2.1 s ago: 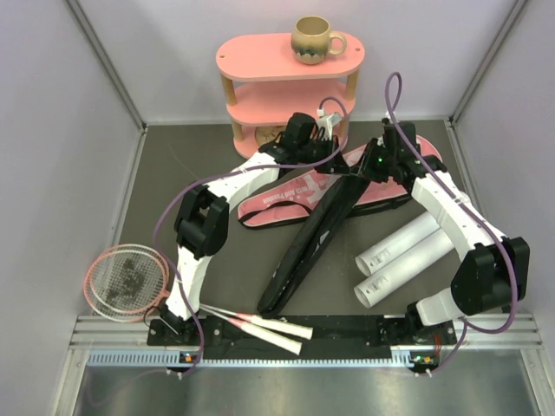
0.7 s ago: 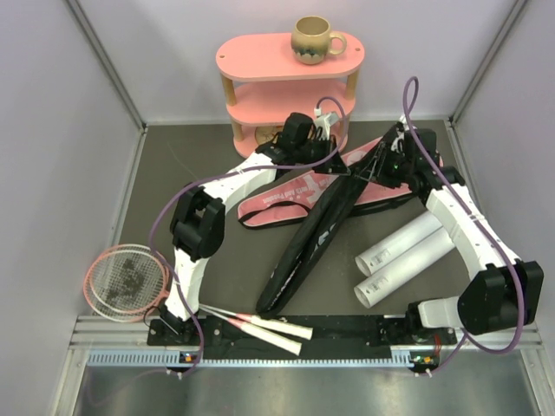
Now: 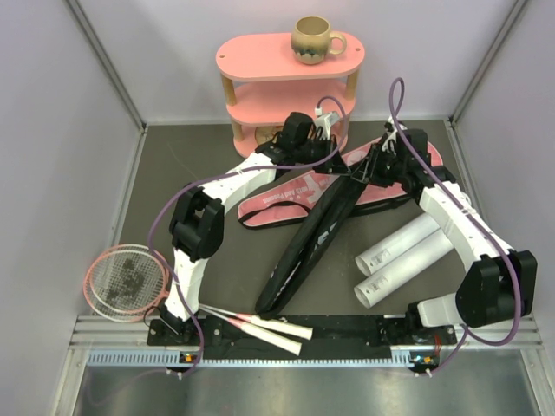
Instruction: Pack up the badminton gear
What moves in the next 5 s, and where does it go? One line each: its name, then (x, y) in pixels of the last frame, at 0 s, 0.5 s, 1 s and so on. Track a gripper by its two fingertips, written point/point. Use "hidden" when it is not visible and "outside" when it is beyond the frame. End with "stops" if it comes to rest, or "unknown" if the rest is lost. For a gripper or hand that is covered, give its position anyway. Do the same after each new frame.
robot's left gripper: (351, 173)/(351, 173) (351, 173)/(351, 173) (350, 155)/(362, 160) (366, 147)/(375, 152) (356, 151)/(364, 151) (370, 158)/(378, 161) (376, 158)/(376, 158) (373, 150)/(373, 150) (365, 149)/(365, 149) (360, 146)/(360, 146) (367, 156)/(367, 156)
robot's right gripper: (353, 176)/(360, 177) (356, 175)/(356, 175) (353, 178)/(354, 178) (358, 177)/(358, 177) (355, 175)/(355, 175) (354, 175)/(355, 175) (354, 175)/(355, 175) (327, 194)/(327, 194) (350, 196)/(359, 196) (350, 176)/(362, 179) (377, 147)/(387, 165)

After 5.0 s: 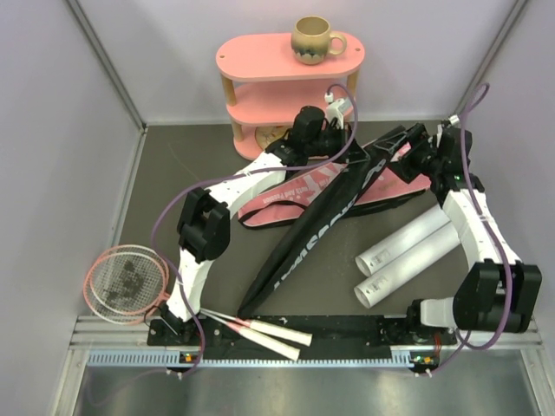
black Crossway racket bag: (322, 217) (308, 222) (308, 225) (309, 224) (309, 224) (309, 225) (308, 226) (305, 229) stops
robot's left gripper: (368, 157)/(368, 157) (365, 166)/(369, 168) (353, 164)/(359, 171) (342, 174)/(347, 179) (345, 178)/(350, 182) (341, 178)/(347, 182) (343, 177)/(353, 181) (344, 190)/(349, 191) (341, 191)/(350, 193) (346, 190)/(348, 191) (350, 195)/(350, 195)
robot's right gripper: (375, 145)/(386, 163) (369, 159)/(370, 160) (373, 165)/(373, 166) (372, 165)/(373, 166) (372, 165)/(373, 166) (371, 165)/(372, 166) (373, 168)/(374, 169) (376, 172)/(377, 174) stops

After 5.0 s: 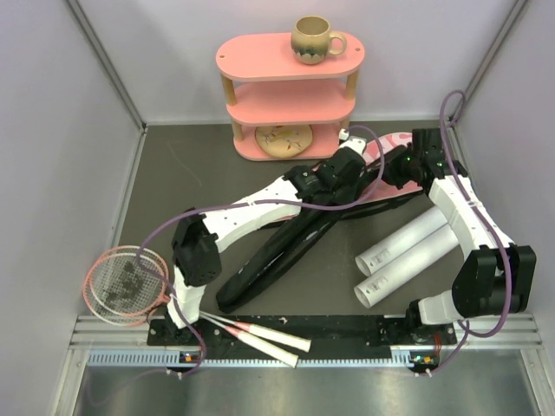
black Crossway racket bag: (306, 231) (315, 226) (336, 201) (344, 195) (360, 207) (370, 215) (367, 215) (364, 216) (360, 217) stops
pink Sport racket bag: (349, 183) (349, 183) (349, 183) (349, 183) (349, 183) (349, 183) (342, 179) (329, 171) (316, 164) (306, 175) (299, 183)
robot's left gripper: (350, 195)/(350, 195) (327, 223)/(327, 223) (290, 256)/(290, 256) (260, 276)/(260, 276) (253, 232)/(276, 231) (272, 180)/(294, 186) (275, 184)/(292, 194) (284, 188)/(284, 188) (288, 148)/(288, 148) (277, 176)/(277, 176) (269, 183)/(269, 183)
robot's right gripper: (377, 171)/(378, 172) (384, 163)/(385, 165) (399, 144)/(400, 145) (406, 135)/(407, 136) (413, 144)/(422, 152) (401, 160)/(426, 173) (348, 190)/(368, 201) (340, 196)/(358, 209) (328, 197)/(342, 214) (307, 198)/(312, 218) (307, 196)/(309, 215)

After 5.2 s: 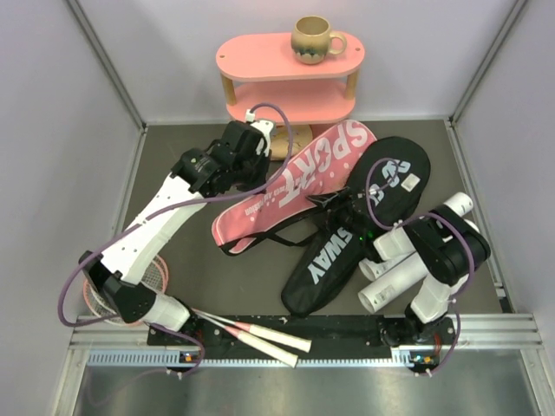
pink Sport racket bag: (297, 186) (289, 191) (289, 191) (289, 191) (288, 192) (283, 194) (270, 201) (265, 213) (281, 222) (300, 227) (312, 228)
robot's left gripper: (265, 186)/(265, 186) (257, 188)/(259, 189) (297, 204)/(308, 215) (313, 199)/(319, 212) (314, 201)/(320, 216) (316, 209)/(316, 209) (295, 189)/(295, 189) (299, 195)/(299, 195) (307, 192)/(307, 192) (320, 195)/(320, 195) (339, 203)/(339, 203)
robot's right gripper: (308, 196)/(310, 213) (305, 191)/(309, 211) (364, 171)/(385, 187) (362, 207)/(384, 219) (363, 208)/(385, 221) (363, 211)/(384, 225) (339, 210)/(354, 223) (309, 211)/(322, 224) (304, 205)/(320, 217) (326, 210)/(327, 210) (310, 162)/(323, 169)

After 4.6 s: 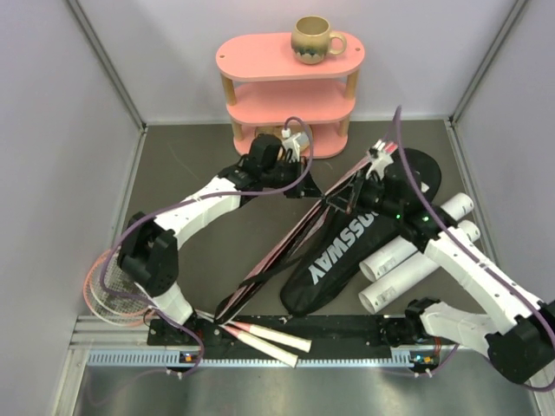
pink Sport racket bag: (305, 229) (315, 228) (325, 230) (326, 225) (327, 225) (328, 227) (328, 227) (325, 225) (334, 224) (352, 221) (362, 221)
robot's left gripper: (324, 197)/(324, 197) (340, 202)/(340, 202) (346, 194)/(346, 194) (345, 192)/(345, 192) (344, 193)/(344, 193) (344, 190)/(344, 190) (344, 189)/(344, 189) (345, 188)/(345, 188) (346, 187)/(346, 187) (349, 183)/(349, 183) (278, 196)/(292, 193)
robot's right gripper: (329, 199)/(329, 199) (311, 166)/(330, 174) (337, 174)/(365, 174) (359, 189)/(382, 194) (355, 184)/(371, 188) (347, 204)/(356, 209) (343, 201)/(360, 209) (339, 201)/(361, 213) (339, 206)/(355, 214) (369, 193)/(369, 193) (378, 189)/(379, 189)

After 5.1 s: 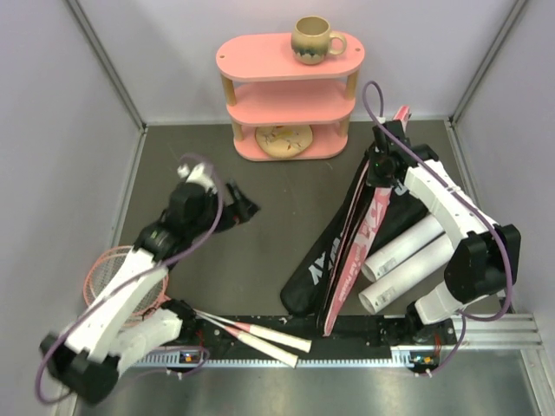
pink badminton racket: (175, 304) (175, 304) (175, 304) (175, 304) (187, 277) (212, 225) stops
pink badminton racket: (172, 303) (172, 303) (172, 303) (172, 303) (188, 274) (218, 220) (216, 224) stops
robot's left gripper: (235, 218)/(258, 208) (212, 286)/(233, 263) (205, 309)/(228, 288) (211, 322)/(232, 300) (219, 293)/(219, 292) (227, 253)/(227, 253) (207, 237)/(224, 225) (208, 229)/(217, 219) (210, 226)/(213, 223) stops
robot's right gripper: (373, 184)/(373, 184) (363, 182)/(363, 182) (361, 181)/(361, 181) (361, 182)/(361, 182) (360, 183)/(360, 183) stops

